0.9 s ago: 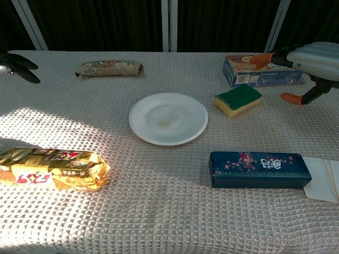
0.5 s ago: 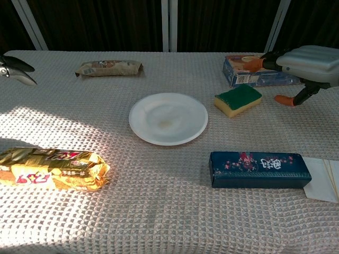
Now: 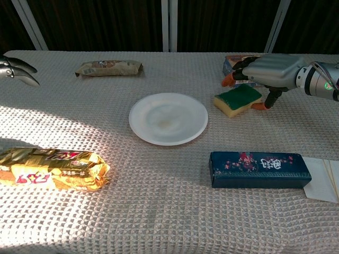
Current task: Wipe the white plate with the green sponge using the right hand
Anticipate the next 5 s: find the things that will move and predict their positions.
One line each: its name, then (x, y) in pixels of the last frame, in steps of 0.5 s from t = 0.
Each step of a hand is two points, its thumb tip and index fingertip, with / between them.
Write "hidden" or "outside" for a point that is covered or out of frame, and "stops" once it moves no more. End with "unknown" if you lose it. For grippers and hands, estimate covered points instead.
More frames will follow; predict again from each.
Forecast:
green and yellow sponge: (238, 100) (237, 96) (229, 91) (177, 111) (168, 117) (179, 101) (182, 116) (180, 111) (165, 96) (173, 107) (171, 108)
white plate: (168, 119) (168, 119) (168, 119) (168, 119) (169, 118) (180, 113) (179, 114) (179, 112) (175, 107) (177, 114) (177, 117)
left robot hand: (0, 96)/(40, 86) (0, 97)/(40, 86) (0, 99)/(37, 89) (0, 101)/(26, 89) (0, 103)/(19, 92) (0, 102)/(21, 91) (0, 104)/(20, 93) (0, 104)/(20, 93) (0, 104)/(17, 93) stops
right robot hand: (252, 106)/(222, 85) (245, 101)/(223, 88) (233, 93)/(218, 87) (184, 106)/(169, 103) (176, 113)/(159, 110) (185, 98)/(171, 94) (188, 116)/(173, 110) (185, 110)/(171, 105) (168, 96)/(155, 91) (177, 106)/(164, 100) (175, 108)/(162, 103)

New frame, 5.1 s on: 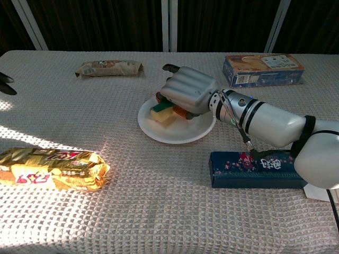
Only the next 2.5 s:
green and yellow sponge: (169, 107) (179, 116) (174, 114) (217, 90) (241, 93) (248, 99)
white plate: (177, 117) (183, 126) (179, 123) stops
left robot hand: (0, 104)/(16, 94) (0, 103)/(19, 93) (0, 104)/(20, 94) (0, 99)/(18, 87) (0, 94)/(18, 83) outside
right robot hand: (173, 107)/(160, 103) (184, 116)/(169, 111) (179, 112)/(165, 108) (220, 91)/(207, 82) (248, 95)/(222, 70) outside

